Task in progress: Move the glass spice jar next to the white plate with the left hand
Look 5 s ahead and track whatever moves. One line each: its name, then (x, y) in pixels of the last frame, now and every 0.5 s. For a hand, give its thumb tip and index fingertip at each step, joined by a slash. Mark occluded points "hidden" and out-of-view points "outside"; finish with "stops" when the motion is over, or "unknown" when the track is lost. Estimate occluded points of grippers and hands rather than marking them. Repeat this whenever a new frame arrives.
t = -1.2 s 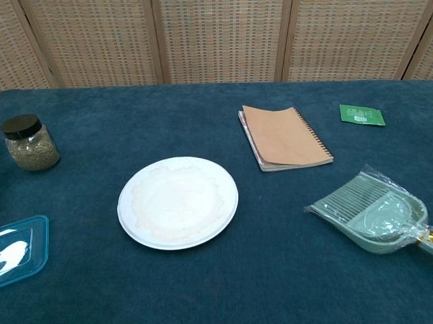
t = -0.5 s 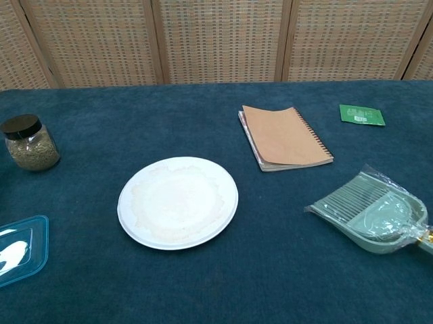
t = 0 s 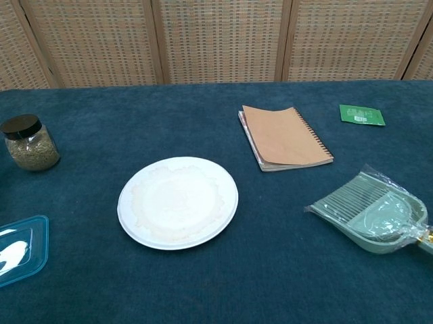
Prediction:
glass spice jar with black lid: (30, 143) (30, 143) (30, 143) (30, 143) (30, 145) (36, 140) (32, 112) (53, 130) (61, 162) (68, 181) (74, 182)
left robot hand: outside outside outside (10, 143)/(43, 104) (24, 159)/(56, 122) (37, 150)/(53, 126) (34, 124)/(51, 97) (47, 142)/(75, 113) (52, 178)/(86, 146) (57, 198)/(95, 166) (54, 187)/(95, 146)

